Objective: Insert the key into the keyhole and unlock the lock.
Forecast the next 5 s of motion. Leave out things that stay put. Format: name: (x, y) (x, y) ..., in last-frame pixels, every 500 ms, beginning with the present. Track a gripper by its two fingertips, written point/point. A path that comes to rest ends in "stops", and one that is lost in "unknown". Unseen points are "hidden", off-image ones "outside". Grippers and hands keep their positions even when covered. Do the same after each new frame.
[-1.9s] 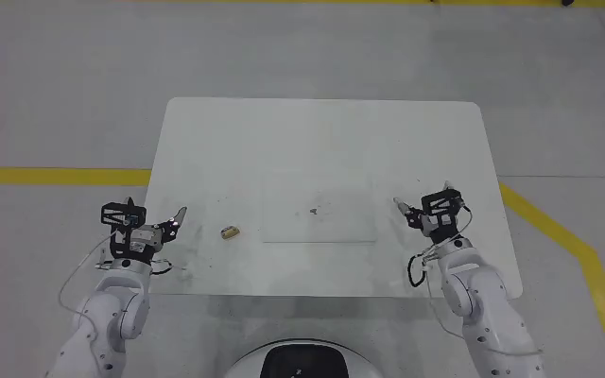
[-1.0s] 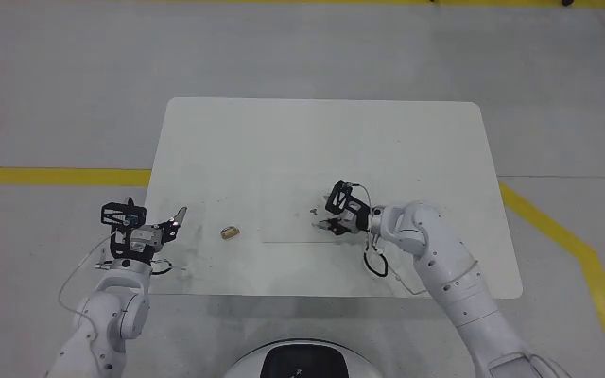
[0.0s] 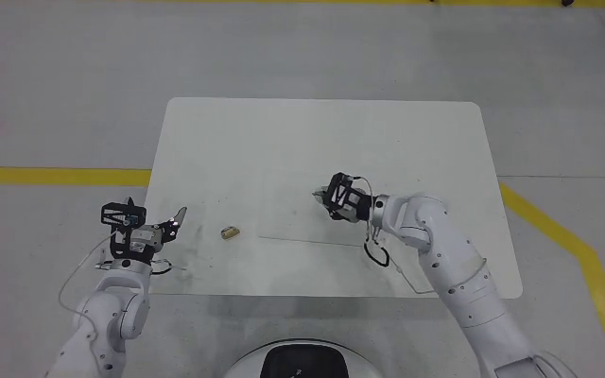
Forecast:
small metal key: (316, 194) (329, 174) (339, 159) (339, 159) (335, 161) (315, 175) (290, 194) (276, 209) (275, 214) (277, 217) (277, 219)
left gripper: (130, 198)/(186, 208) (130, 198)/(186, 208) (130, 198)/(186, 208) (130, 198)/(186, 208) (143, 199)/(197, 213) (208, 204)/(249, 239) (254, 209)/(282, 247) (266, 208)/(285, 235) (268, 210)/(280, 227) (271, 215)/(279, 226) (273, 217)/(281, 230)
right gripper: (313, 195)/(316, 192) (328, 175)/(330, 172) (339, 160)/(342, 156) (339, 160)/(342, 156) (335, 162)/(338, 158) (315, 176)/(318, 171) (291, 194)/(295, 189) (277, 209)/(281, 203) (276, 215)/(279, 209) stops

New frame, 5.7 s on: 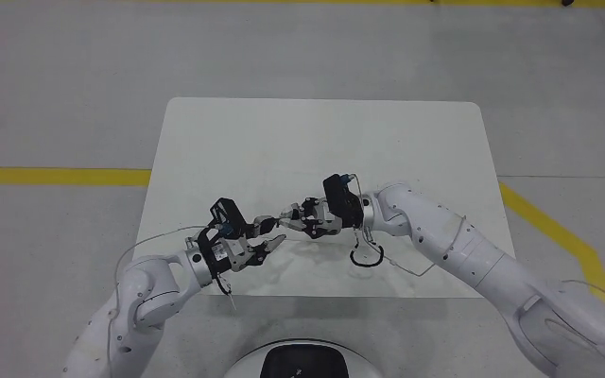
small metal key: (278, 221) (278, 221) (279, 221) (273, 213) (258, 200) (276, 219) (290, 228) (303, 236) (300, 231) stops
left gripper: (275, 219)/(285, 236) (276, 220)/(283, 231) (277, 220)/(280, 225) (269, 212)/(272, 216) (257, 201)/(260, 206) (273, 219)/(276, 222) (287, 227)/(289, 230) (301, 235)/(302, 238) (298, 231)/(300, 235) (297, 228)/(299, 232) (296, 225)/(298, 229)
right gripper: (279, 221)/(282, 215) (279, 221)/(282, 215) (280, 221)/(282, 215) (284, 223)/(285, 207) (295, 237)/(293, 188) (301, 241)/(296, 199) (301, 241)/(296, 213) (302, 242)/(297, 226) (299, 236)/(297, 227) (298, 238)/(296, 223) (299, 229)/(297, 223)

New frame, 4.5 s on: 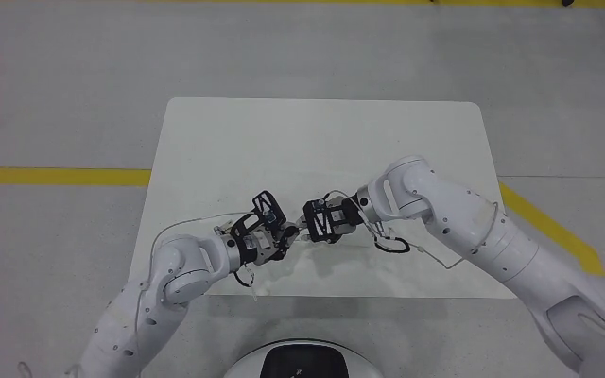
small metal key: (300, 228) (300, 226) (303, 222) (327, 192) (332, 184) stops
brass padlock: (230, 232) hidden hidden (230, 232) (230, 232) (230, 232) (231, 232) (228, 220) (239, 207) (238, 210) (237, 214)
left gripper: (297, 228)/(299, 232) (296, 225)/(298, 229) (287, 209)/(299, 229) (219, 191)/(249, 228) (211, 198)/(236, 228) (221, 209)/(236, 229) (232, 221)/(235, 230) (227, 211)/(234, 218) (237, 198)/(242, 206) (237, 201)/(242, 210) (237, 203)/(243, 213)
right gripper: (298, 238)/(296, 223) (299, 229)/(297, 223) (303, 222)/(303, 218) (328, 192)/(330, 188) (333, 185)/(336, 180) stops

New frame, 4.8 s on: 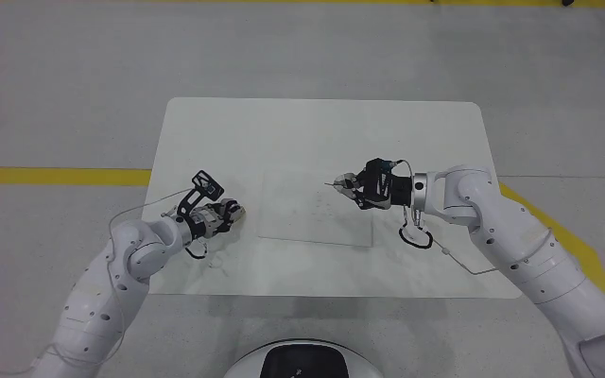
small metal key: (332, 184) (332, 184) (332, 184) (332, 184) (332, 184) (332, 184) (337, 170) (342, 156) (347, 142) (327, 148) (307, 154)
brass padlock: (237, 212) (237, 217) (237, 219) (240, 224) (234, 199) (234, 196) (250, 183) (265, 171) (281, 159) stops
left gripper: (237, 202)/(242, 211) (236, 204)/(244, 215) (234, 207)/(243, 217) (235, 213)/(239, 218) (227, 190)/(232, 195) (228, 186)/(232, 191) (244, 174)/(247, 179) (261, 162)/(262, 168) (277, 150)/(277, 156) (282, 150)/(281, 155) (286, 149)/(284, 154)
right gripper: (333, 185)/(336, 180) (333, 185)/(336, 180) (333, 185)/(336, 180) (333, 185)/(336, 180) (333, 185)/(336, 180) (333, 185)/(336, 180) (337, 172)/(341, 168) (342, 159)/(346, 155) (347, 146)/(351, 142) (327, 151)/(331, 147) (308, 157)/(311, 153)

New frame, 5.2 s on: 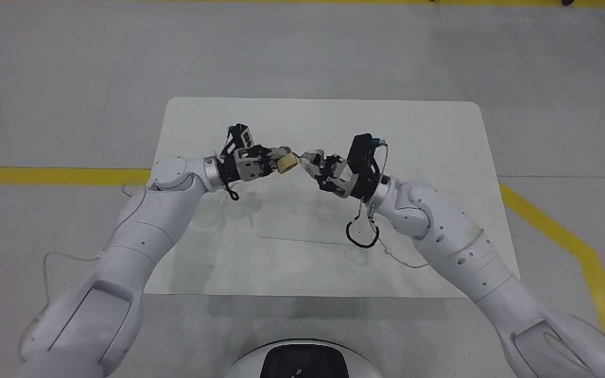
small metal key: (299, 157) (323, 141) (332, 144) (319, 171) (317, 163) (316, 163) (315, 164) (314, 165) (313, 167) (312, 165) (313, 161)
brass padlock: (285, 162) (281, 161) (292, 160) (295, 150) (304, 151) stops
left gripper: (288, 149)/(285, 154) (285, 151)/(282, 155) (295, 150)/(291, 154) (296, 141)/(292, 146) (304, 140)/(301, 146) stops
right gripper: (300, 160)/(303, 155) (323, 145)/(327, 141) (332, 148)/(336, 144) (320, 175)/(322, 171) (317, 169)/(320, 165) (316, 168)/(319, 164) (315, 169)/(317, 165) (314, 170)/(317, 166) (313, 170)/(316, 166) (312, 168)/(315, 164) (312, 163)/(315, 160)

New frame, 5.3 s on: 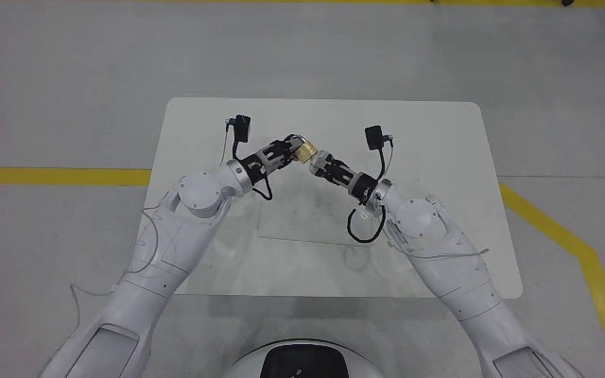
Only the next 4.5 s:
small metal key: (313, 158) (313, 154) (312, 151) (312, 148) (312, 146) (312, 145) (313, 149) (314, 157) (315, 165) (315, 167)
left gripper: (301, 138)/(299, 144) (300, 134)/(298, 140) (300, 131)/(298, 136) (300, 128)/(298, 134) (302, 131)/(299, 136) (304, 134)/(299, 138) (304, 139)/(300, 143) (304, 146)/(300, 150) (304, 153)/(300, 157) (305, 153)/(301, 157)
right gripper: (312, 161)/(315, 157) (312, 157)/(315, 153) (312, 154)/(315, 150) (314, 150)/(317, 146) (325, 145)/(328, 140) (335, 140)/(339, 134) (326, 161)/(349, 131) (317, 170)/(344, 145) (316, 163)/(321, 171) (314, 167)/(316, 172)

